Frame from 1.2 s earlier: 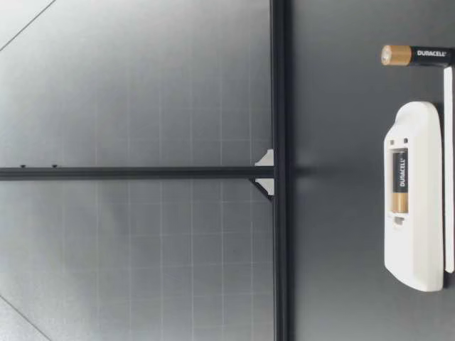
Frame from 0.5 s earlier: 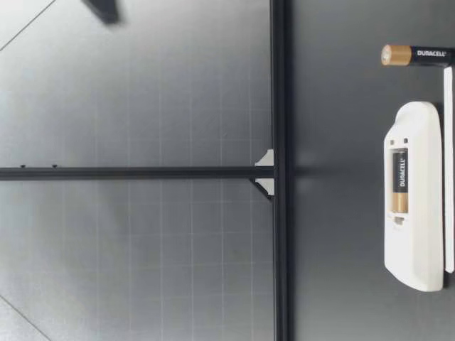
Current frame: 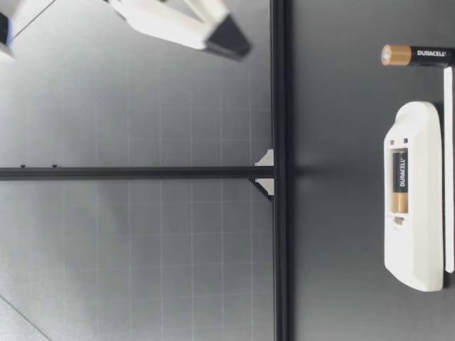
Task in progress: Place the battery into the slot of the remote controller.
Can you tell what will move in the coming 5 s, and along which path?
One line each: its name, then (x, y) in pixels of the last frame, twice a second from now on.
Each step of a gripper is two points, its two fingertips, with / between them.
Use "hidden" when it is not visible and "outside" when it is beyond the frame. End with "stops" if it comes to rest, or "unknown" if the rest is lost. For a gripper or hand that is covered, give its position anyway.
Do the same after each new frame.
black and copper battery: (418, 56) (418, 56) (418, 56) (418, 56) (417, 57) (399, 69) (327, 119) (332, 143) (365, 160) (385, 169) (400, 174)
robot's left gripper: outside outside outside outside outside outside (231, 340)/(231, 340) (331, 289)/(331, 289) (367, 282)/(367, 282) (373, 284)/(373, 284) (373, 284)/(373, 284)
robot's right gripper: (225, 45)/(225, 45) (302, 48)/(278, 66) (365, 45)/(331, 63) (390, 48)/(352, 66) (389, 51)/(365, 62) (363, 59)/(350, 65) (284, 109)/(275, 113) (302, 124)/(293, 127) (338, 146)/(328, 146) (365, 149)/(353, 149) (384, 148)/(371, 148)

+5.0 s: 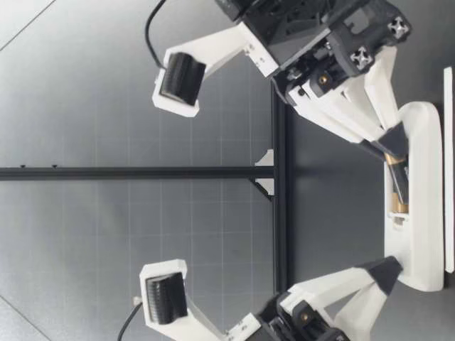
black and copper battery: (400, 174) (402, 173) (400, 171) (400, 171) (400, 171) (405, 180) (405, 181) (405, 181) (407, 181) stops
robot's left gripper: (373, 284)/(373, 284) (373, 284)/(373, 284) (373, 284)/(373, 284) (374, 284)/(374, 284) (375, 284)/(375, 284) (376, 287)/(376, 287) (372, 281)/(372, 281) (347, 200)/(347, 200) (383, 187)/(383, 187) (297, 200)/(297, 200) (263, 232)/(263, 232)
robot's right gripper: (384, 148)/(371, 148) (379, 143)/(350, 144) (292, 137)/(303, 121) (332, 116)/(334, 114) (353, 136)/(355, 134) (376, 147)/(377, 145) (353, 113)/(354, 111) (305, 86)/(305, 84) (309, 81)/(310, 79) (247, 103)/(247, 103) (237, 96)/(236, 96)

